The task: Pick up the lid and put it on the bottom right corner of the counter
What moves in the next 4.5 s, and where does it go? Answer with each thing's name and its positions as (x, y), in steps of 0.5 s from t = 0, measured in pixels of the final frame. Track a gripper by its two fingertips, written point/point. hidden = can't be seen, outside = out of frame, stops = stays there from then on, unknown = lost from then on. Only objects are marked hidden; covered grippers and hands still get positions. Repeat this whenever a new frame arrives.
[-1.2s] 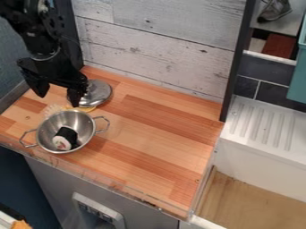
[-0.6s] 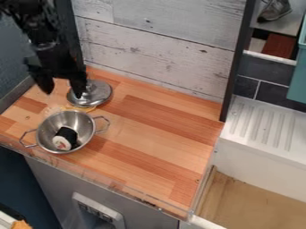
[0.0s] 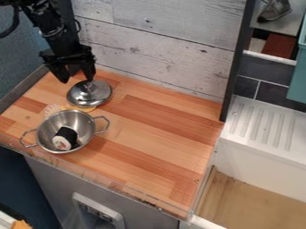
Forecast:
round metal lid: (89, 93) (90, 93) (92, 93) (92, 93) (90, 87) (94, 76) (120, 107) (130, 148) (142, 166) (146, 169)
steel pan with two handles: (66, 131) (66, 132) (67, 134) (70, 136) (72, 136) stops
toy sushi roll: (65, 139) (65, 139) (66, 141) (69, 143) stops
black robot gripper: (65, 83)/(90, 81) (71, 87)/(94, 86) (82, 94)/(96, 93) (86, 97)/(95, 96) (85, 92)/(94, 90) (91, 83)/(99, 81) (117, 115)/(125, 112) (127, 155)/(135, 151) (138, 171)/(156, 167) (145, 182)/(162, 174)

